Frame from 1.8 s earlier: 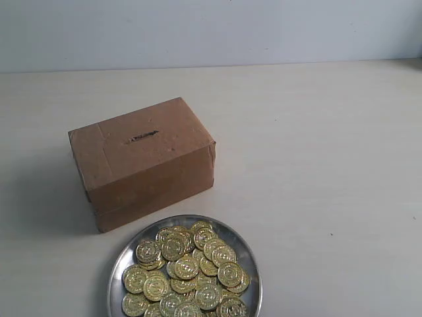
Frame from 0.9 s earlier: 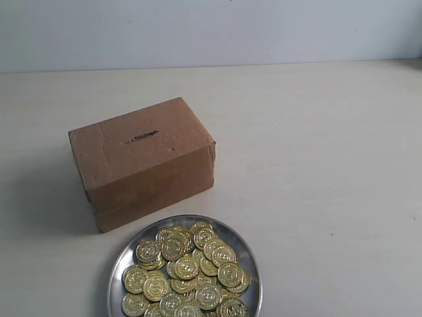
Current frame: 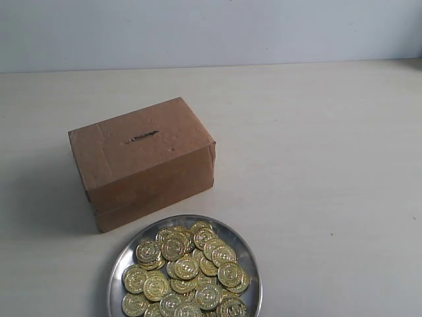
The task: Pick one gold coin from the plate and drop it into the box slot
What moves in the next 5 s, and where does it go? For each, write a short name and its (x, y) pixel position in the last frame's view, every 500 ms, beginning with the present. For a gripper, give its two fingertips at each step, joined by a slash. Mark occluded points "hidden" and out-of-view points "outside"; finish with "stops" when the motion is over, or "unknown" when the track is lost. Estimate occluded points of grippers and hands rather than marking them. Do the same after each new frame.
robot's right gripper: outside outside outside outside outside (392, 125)/(392, 125) (307, 180)/(307, 180) (252, 205)/(252, 205) (207, 277)/(207, 277) (174, 287)/(186, 245) (150, 284)/(170, 249)

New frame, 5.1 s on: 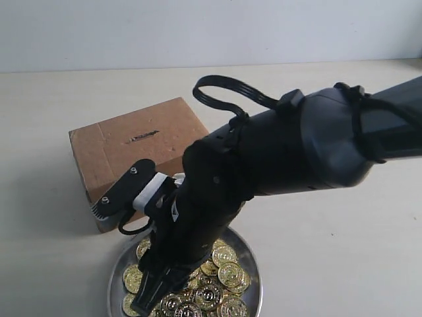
robot's left gripper: outside outside outside outside outside outside outside outside outside outside (12, 183)/(16, 178)
robot's right gripper: (153, 286)/(175, 253) (163, 277)/(189, 250) (165, 285)/(193, 255) (166, 286)/(193, 258) (169, 282)/(189, 260) (167, 279)/(188, 257) (172, 276)/(194, 251) (176, 304)/(197, 273) (178, 307)/(198, 276) (177, 307)/(198, 276) (171, 307)/(191, 275)

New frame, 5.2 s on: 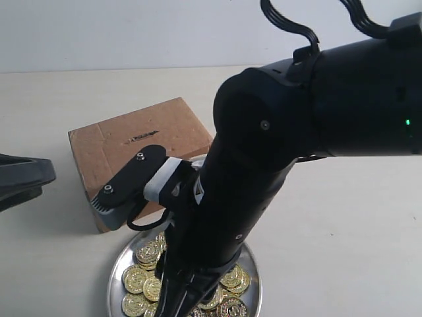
robot's left gripper: (42, 187)/(57, 171) (89, 216)/(101, 198) (114, 239)/(124, 220) (119, 233)/(130, 214) (135, 231)/(147, 214) (137, 234)/(148, 218) (137, 238)/(147, 223) (134, 244)/(145, 231) (140, 236)/(140, 235) (139, 239)/(139, 239) (141, 220)/(142, 220)
robot's right gripper: (170, 304)/(187, 270) (152, 276)/(161, 241) (133, 248)/(144, 214) (125, 240)/(138, 205) (129, 250)/(140, 214) (133, 254)/(143, 218) (133, 256)/(143, 220) (122, 247)/(134, 212) (121, 246)/(133, 211) (117, 252)/(135, 202) (140, 290)/(164, 199)

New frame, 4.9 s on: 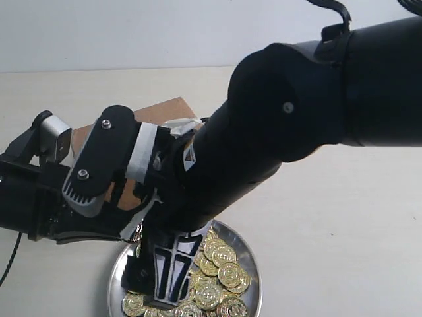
gold coin: (136, 231) (137, 190) (137, 149) (138, 126) (145, 127) (147, 131) hidden hidden hidden hidden hidden
robot's left gripper: (140, 233)/(141, 232) (138, 145)/(138, 145) (129, 117)/(130, 118) (141, 131)/(142, 132) (148, 131)/(149, 131) (149, 136)/(150, 137) (141, 100)/(147, 112) outside outside outside outside
robot's right gripper: (129, 286)/(153, 197) (158, 290)/(202, 209) (197, 252)/(197, 251) (218, 221)/(218, 220) (223, 224)/(223, 224) (226, 227)/(226, 227) (226, 193)/(226, 192) (237, 102)/(237, 101) (240, 109)/(240, 109) outside outside

